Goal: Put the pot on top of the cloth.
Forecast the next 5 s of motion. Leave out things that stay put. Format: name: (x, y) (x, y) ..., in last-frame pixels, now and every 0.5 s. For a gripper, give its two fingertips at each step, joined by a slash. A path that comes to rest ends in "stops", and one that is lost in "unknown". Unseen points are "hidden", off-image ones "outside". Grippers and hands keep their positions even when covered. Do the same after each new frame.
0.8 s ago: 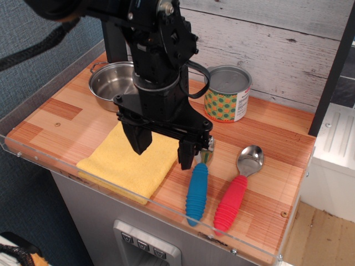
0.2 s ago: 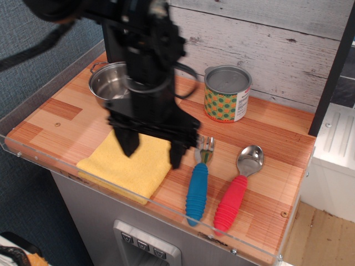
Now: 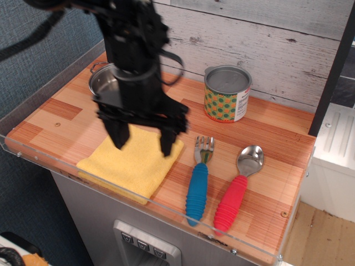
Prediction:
small steel pot: (121, 86) (121, 86) (121, 86) (121, 86) (121, 86) (120, 88) (119, 85) (120, 83) (126, 94) (133, 115) (138, 139)
black robot gripper: (119, 148)/(166, 156) (93, 128)/(139, 123) (74, 108)/(116, 97) (73, 103)/(109, 90) (78, 113)/(111, 99) (89, 117)/(109, 106) (91, 110)/(103, 102) (90, 106)/(99, 100) (91, 115)/(101, 110) (94, 135)/(105, 131) (98, 156)/(109, 153)

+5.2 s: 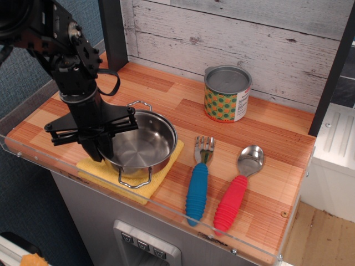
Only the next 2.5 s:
small steel pot: (139, 144) (136, 146) (131, 150) stops
black robot gripper: (99, 161)/(110, 158) (94, 162)/(113, 158) (85, 164)/(116, 156) (79, 142)/(125, 133) (89, 110)/(137, 108) (109, 91)/(155, 93)

